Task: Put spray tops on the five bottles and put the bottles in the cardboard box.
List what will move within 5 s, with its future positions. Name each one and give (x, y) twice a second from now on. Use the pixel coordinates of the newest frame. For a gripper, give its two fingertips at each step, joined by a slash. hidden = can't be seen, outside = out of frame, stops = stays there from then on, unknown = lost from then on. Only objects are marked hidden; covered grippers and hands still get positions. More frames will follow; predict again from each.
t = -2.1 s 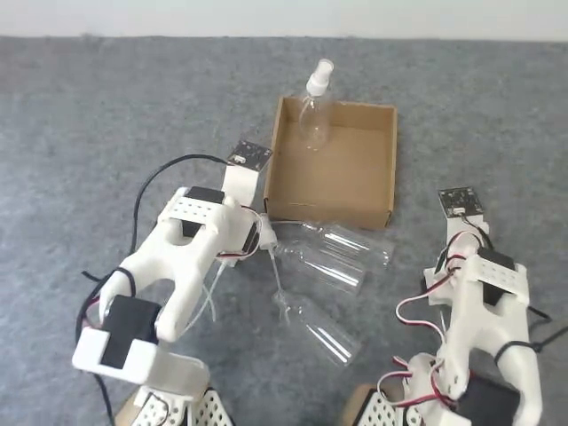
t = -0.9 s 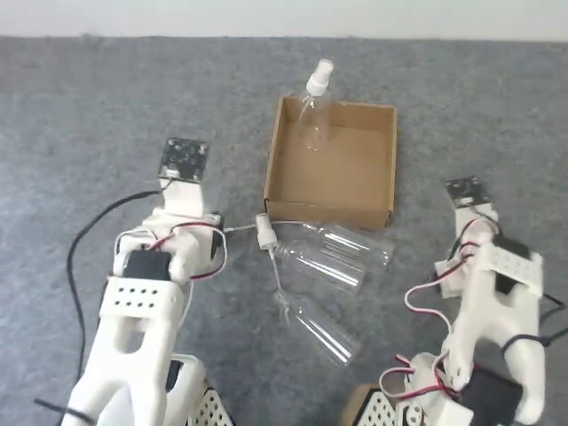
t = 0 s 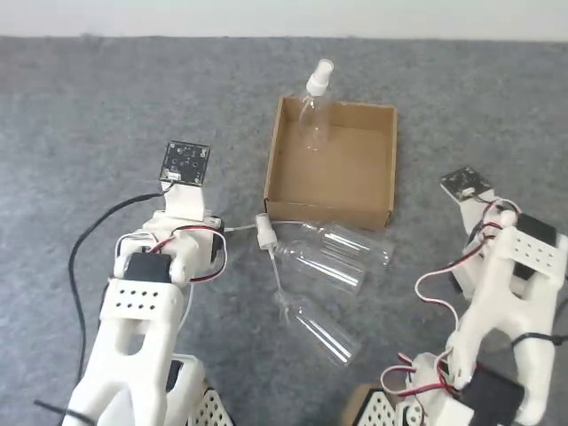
white spray top: (194, 257) (191, 223) (187, 189) (184, 155) (147, 136) (147, 133) (172, 139) (197, 146) (214, 157) (229, 168) (242, 177)
clear plastic bottle: hidden hidden hidden hidden (246, 238) (249, 237) (254, 235) (259, 234) stops
left gripper: (188, 240)/(209, 242) (184, 205)/(205, 206) (179, 170)/(201, 171) (175, 136)/(198, 135) (132, 116)/(160, 110) (130, 113)/(160, 104) (155, 120)/(183, 112) (180, 128)/(207, 119) (199, 139)/(224, 132) (215, 150)/(241, 146) (228, 159)/(254, 156)
right gripper: (458, 289)/(491, 264) (405, 274)/(436, 250) (352, 259)/(382, 236) (299, 244)/(328, 222) (250, 243)/(280, 219) (233, 243)/(264, 217) (237, 242)/(269, 216) (241, 242)/(274, 214) stops

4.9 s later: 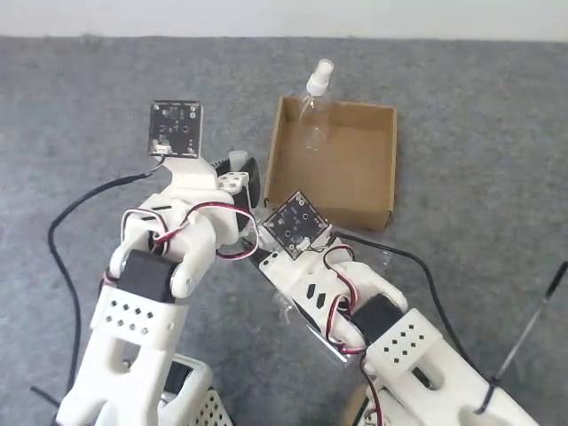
white spray top: (241, 178) (242, 175) (241, 173) (238, 176) (246, 185) (246, 187) (269, 165) (296, 126) (276, 128) (283, 148) (330, 132)
clear plastic bottle: (261, 231) (262, 229) (263, 226) (261, 222) (259, 220) (260, 222) (280, 204) (303, 174) (289, 176) (290, 190) (325, 170)
left gripper: (228, 160)/(254, 157) (228, 155)/(254, 154) (227, 152)/(252, 151) (215, 151)/(243, 149) (198, 138)/(231, 138) (203, 152)/(230, 153) (204, 167)/(231, 169) (237, 192)/(279, 210) (256, 202)/(299, 238) (252, 201)/(293, 237) (250, 202)/(294, 231)
right gripper: (242, 241)/(275, 213) (241, 239)/(274, 209) (240, 236)/(272, 203) (239, 229)/(269, 194) (237, 221)/(270, 192) (239, 223)/(271, 194) (259, 203)/(296, 179) (280, 170)/(323, 153) (264, 176)/(306, 157) (263, 191)/(306, 172) (300, 167)/(344, 151)

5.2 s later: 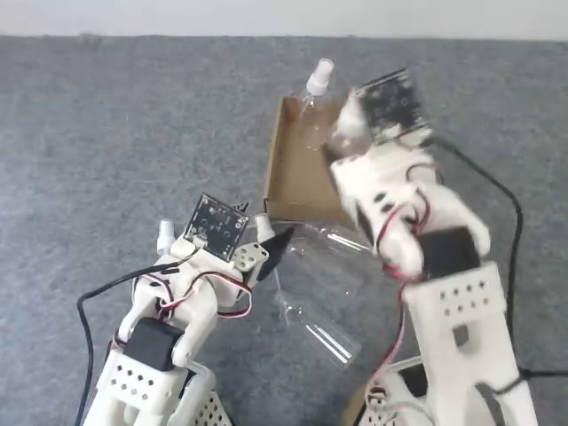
white spray top: (354, 115) (374, 90) (369, 89) (371, 90) (371, 89) (373, 89) (375, 91) (380, 93) hidden hidden (384, 95)
clear plastic bottle: (345, 151) (362, 127) (359, 126) (362, 127) (362, 127) (365, 128) (366, 129) (371, 131) hidden hidden (375, 133)
left gripper: (248, 202)/(295, 227) (235, 201)/(244, 201) (223, 188)/(229, 190) stops
right gripper: (323, 146)/(367, 132) (346, 118)/(385, 112) (344, 113)/(381, 108) (347, 114)/(382, 108) (347, 110)/(384, 106) (349, 114)/(386, 109) (349, 116)/(387, 111) (349, 118)/(390, 112) (350, 107)/(393, 103) (359, 79)/(408, 77) (379, 164)/(424, 160)

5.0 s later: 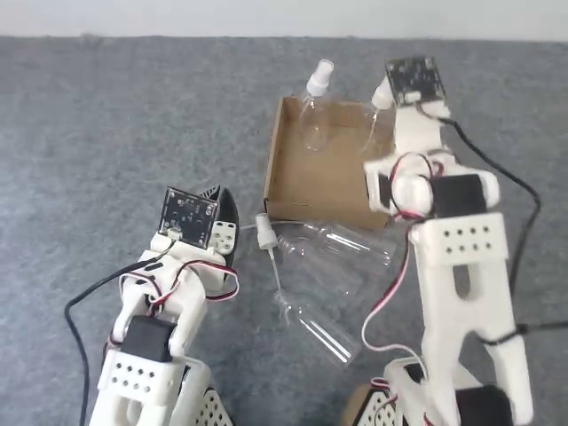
left gripper: (219, 185)/(227, 188) (206, 208)/(217, 208) (202, 220)/(214, 220) (203, 225)/(216, 225) (205, 230)/(217, 230) stops
right gripper: (379, 164)/(424, 160) (347, 247)/(385, 230) (339, 276)/(372, 253) (346, 268)/(376, 245) (352, 261)/(380, 237) (363, 265)/(386, 242) (375, 274)/(399, 251) (361, 252)/(392, 236) (299, 269)/(325, 243) (288, 280)/(313, 250) (296, 277)/(317, 252)

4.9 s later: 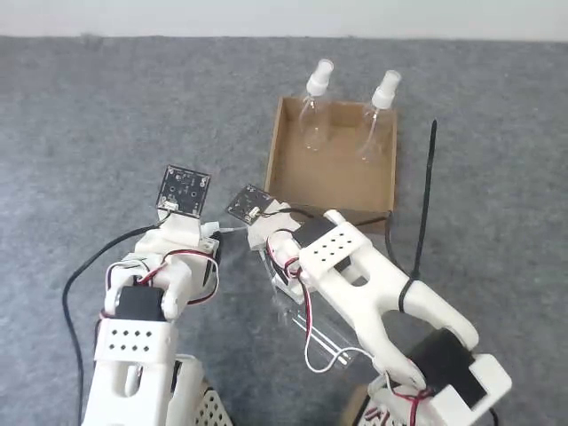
clear plastic bottle: (307, 273) (342, 260) (464, 250) (510, 253) stops
white spray top: (266, 241) (268, 241) (268, 241) (268, 241) (264, 243) (253, 247) (236, 265) (233, 281) (233, 282) (227, 280) (228, 282)
left gripper: (206, 231)/(218, 232) (196, 225)/(209, 225) (195, 219)/(208, 219) (235, 223)/(257, 228) (245, 228)/(268, 233) (239, 234)/(262, 239) (223, 250)/(244, 262) (217, 260)/(241, 276) (227, 252)/(252, 264) (226, 257)/(248, 271) (229, 260)/(254, 277)
right gripper: (289, 280)/(310, 255) (322, 266)/(345, 242) (439, 251)/(465, 228) (483, 256)/(510, 234) stops

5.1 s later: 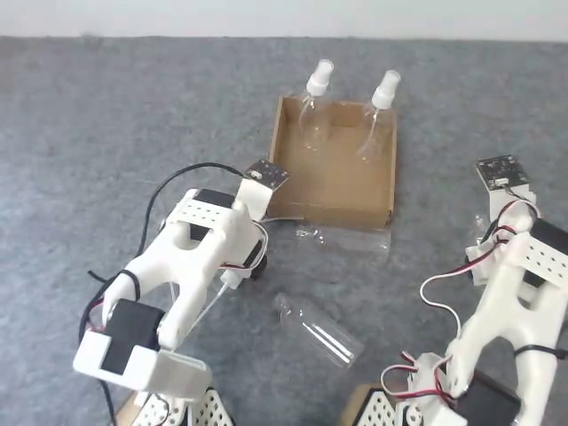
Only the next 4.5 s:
clear plastic bottle: (512, 255) (512, 255) hidden (515, 273) hidden (489, 284) (489, 282) (489, 280) hidden hidden
white spray top: (228, 282) (225, 280) hidden hidden hidden hidden hidden hidden hidden (204, 175)
left gripper: (230, 260)/(256, 278) (228, 259)/(248, 273) (220, 245)/(240, 253) (218, 248)/(239, 255) (213, 246)/(233, 251) (213, 246)/(233, 251) (213, 246)/(233, 251) (213, 246)/(233, 251) (211, 205)/(233, 209) (197, 160)/(221, 160)
right gripper: (485, 258)/(512, 236) (485, 258)/(512, 236) (479, 271)/(519, 246) (488, 252)/(529, 229) (457, 272)/(498, 247) (452, 278)/(490, 252) (452, 281)/(487, 254) (453, 284)/(483, 256) (447, 233)/(478, 211) (364, 244)/(396, 221)

